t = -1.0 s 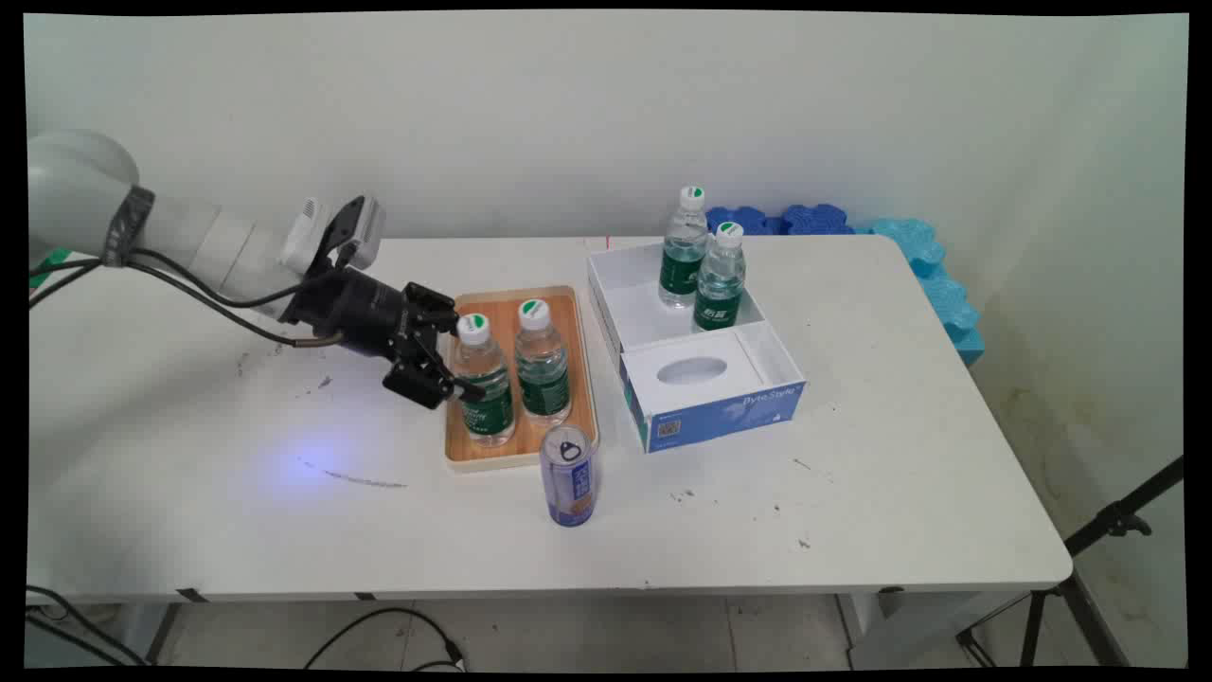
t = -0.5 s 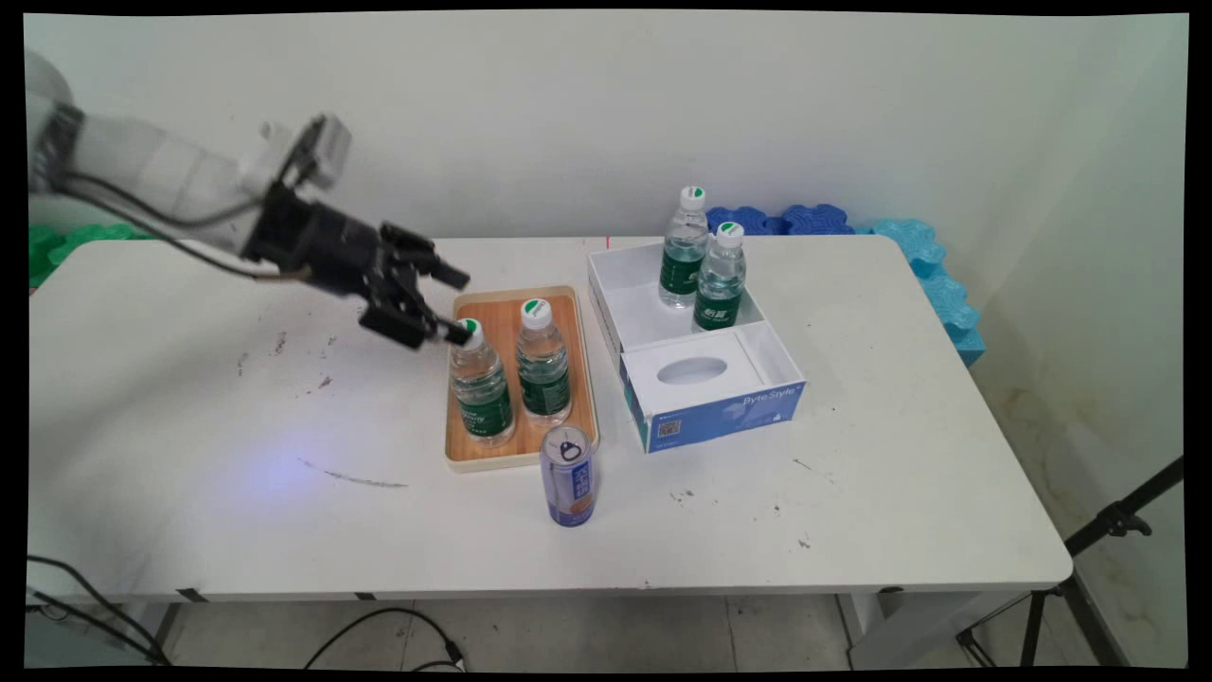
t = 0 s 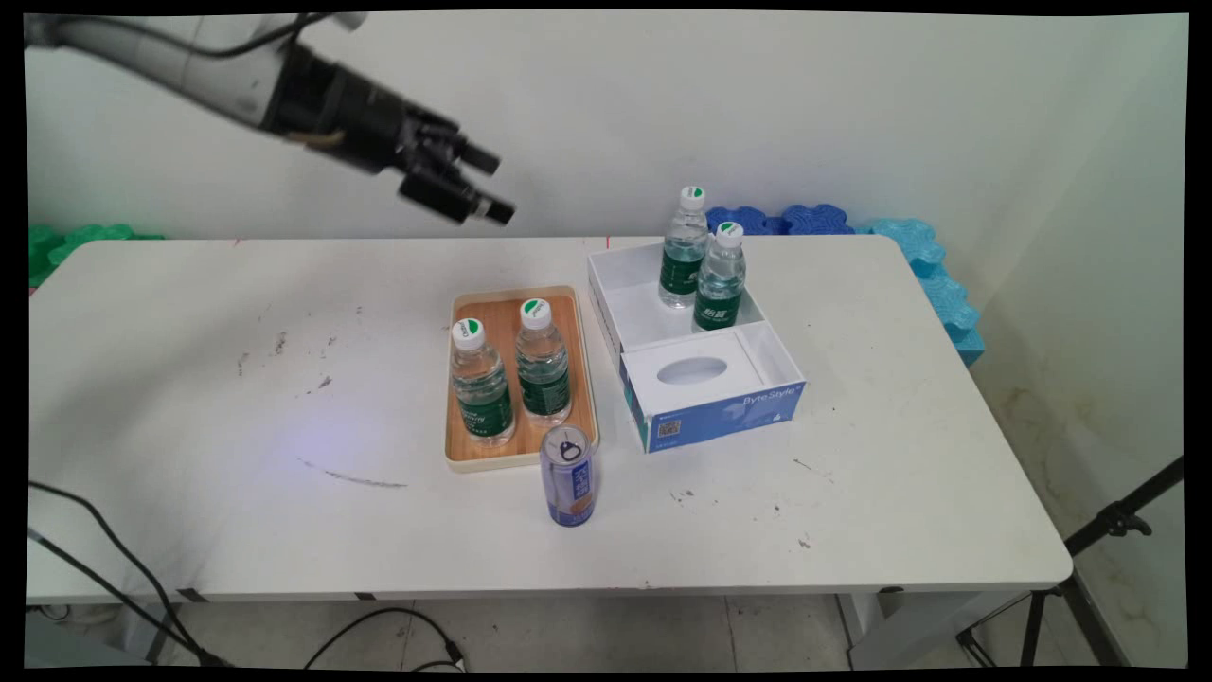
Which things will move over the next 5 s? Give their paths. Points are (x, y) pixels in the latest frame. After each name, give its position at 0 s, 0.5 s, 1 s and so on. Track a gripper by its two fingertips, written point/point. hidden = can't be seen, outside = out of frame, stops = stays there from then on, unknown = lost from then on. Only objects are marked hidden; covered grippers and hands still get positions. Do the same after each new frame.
clear water bottle with green label: (684, 250) (684, 250) (684, 250) (684, 250) (684, 250) (684, 250) (685, 250) (686, 245) (661, 231) (574, 226) (524, 248)
black two-finger gripper: (509, 216)/(496, 167) (591, 194)/(572, 156) (648, 195)/(628, 160) (679, 215)/(659, 176) (686, 231)/(668, 192) (694, 246)/(678, 206) (704, 249)/(688, 214) (706, 240)/(695, 216) (681, 225)/(672, 203) (591, 222)/(586, 197) (539, 246)/(534, 218)

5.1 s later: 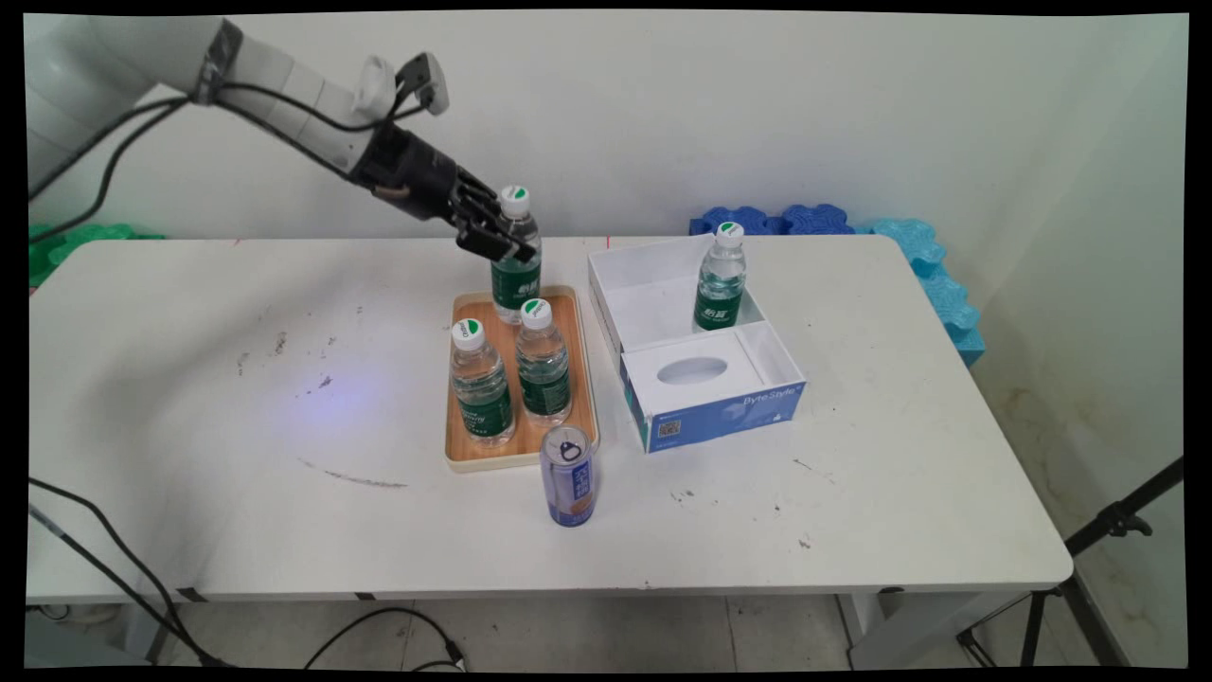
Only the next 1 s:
clear water bottle with green label: (515, 258) (538, 281) (544, 293)
black two-finger gripper: (530, 256)/(525, 227) (551, 277)/(546, 250) (561, 289)/(552, 261)

